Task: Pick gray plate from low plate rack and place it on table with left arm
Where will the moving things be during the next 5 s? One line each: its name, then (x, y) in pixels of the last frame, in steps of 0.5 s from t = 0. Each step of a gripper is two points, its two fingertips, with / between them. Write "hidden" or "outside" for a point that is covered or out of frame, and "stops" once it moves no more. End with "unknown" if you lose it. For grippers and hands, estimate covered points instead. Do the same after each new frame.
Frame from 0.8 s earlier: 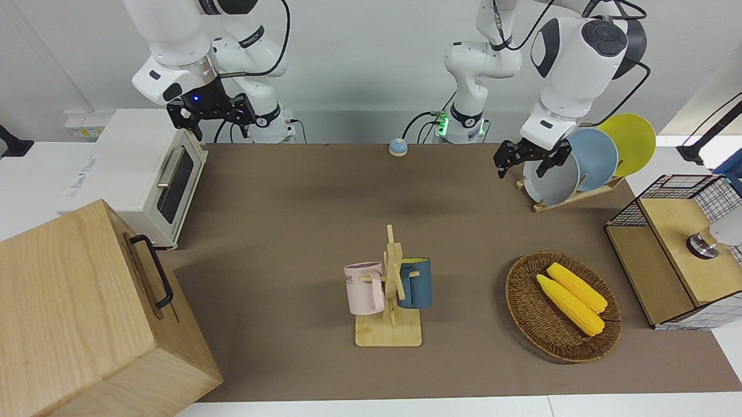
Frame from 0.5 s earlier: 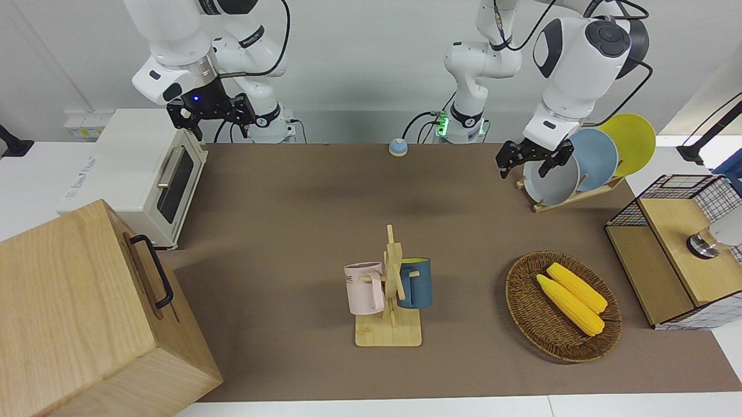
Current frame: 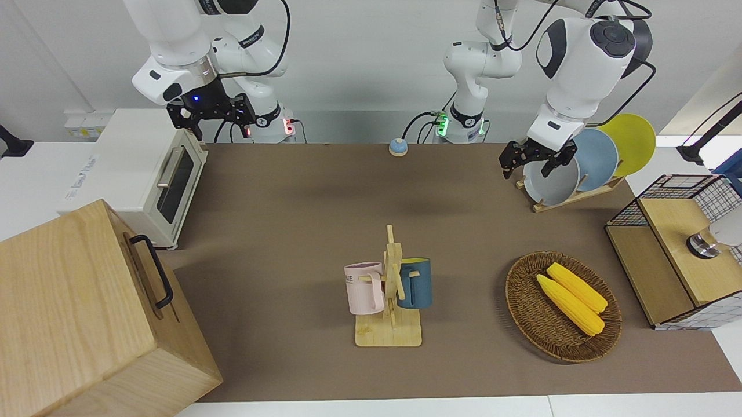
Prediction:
robot's left gripper: (508, 177)/(543, 175) (508, 176)/(544, 174) (519, 167)/(555, 162) (555, 148)/(593, 137) (580, 142)/(617, 127) (568, 152)/(600, 138) (562, 162)/(592, 149) (552, 166)/(579, 155) (557, 165)/(566, 162) stops

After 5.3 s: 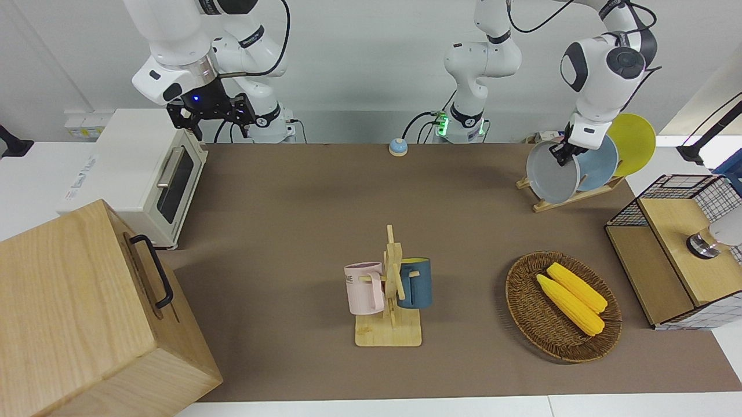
gray plate: (553, 171) (554, 154) (555, 137) (520, 149) (485, 161) (468, 183) (457, 199) (454, 205) stops
robot's left gripper: (561, 162)/(564, 161) (570, 142)/(573, 141) (566, 127)/(570, 126) (531, 132)/(533, 132) (500, 154)/(502, 154) (479, 179)/(482, 179) (467, 197)/(469, 197) (464, 195)/(485, 196) (492, 183)/(520, 185) (526, 158)/(561, 157) (540, 137)/(576, 135)

